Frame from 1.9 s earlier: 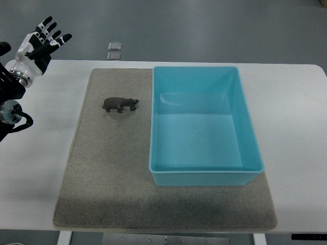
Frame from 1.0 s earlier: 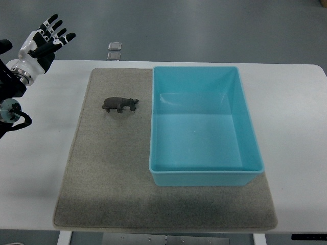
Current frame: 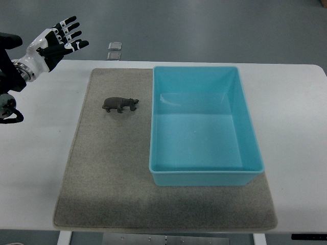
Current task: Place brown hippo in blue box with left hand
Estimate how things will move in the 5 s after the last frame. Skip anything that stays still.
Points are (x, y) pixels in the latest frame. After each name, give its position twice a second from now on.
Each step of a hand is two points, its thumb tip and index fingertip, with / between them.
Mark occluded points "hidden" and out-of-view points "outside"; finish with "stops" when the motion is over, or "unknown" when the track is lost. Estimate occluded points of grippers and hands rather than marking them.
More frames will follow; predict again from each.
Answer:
black and white robot hand: (88, 43)/(76, 17) (101, 56)/(94, 25) (114, 70)/(112, 35) (114, 83)/(120, 45) (105, 100)/(118, 64) (105, 104)/(118, 70) (106, 108)/(119, 76) (111, 110)/(124, 83) (114, 110)/(125, 89) (115, 110)/(125, 92) (115, 110)/(125, 95)

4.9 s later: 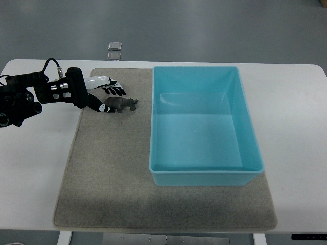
brown toy hippo: (120, 104) (120, 104) (118, 92) (116, 80) (145, 73) (179, 68) (190, 98) (196, 114) (194, 120) (193, 126) (193, 127)
black and white robot hand: (115, 110)/(125, 94) (116, 109)/(124, 96) (114, 97)/(122, 85) (112, 86)/(120, 73) (140, 79)/(150, 66) (173, 74)/(185, 60) (183, 103)/(196, 92) (188, 119)/(202, 109) (185, 122)/(202, 110) (181, 123)/(204, 107) (189, 104)/(214, 67)

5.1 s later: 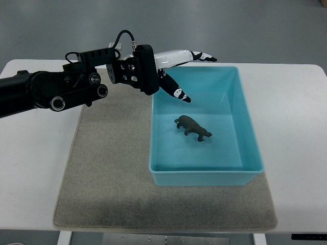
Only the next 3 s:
black and white robot hand: (190, 101)/(216, 60) (163, 46)/(166, 0) (119, 24)/(96, 0) (90, 16)/(62, 0) (76, 27)/(54, 11) (83, 40)/(63, 26) (90, 42)/(70, 29)

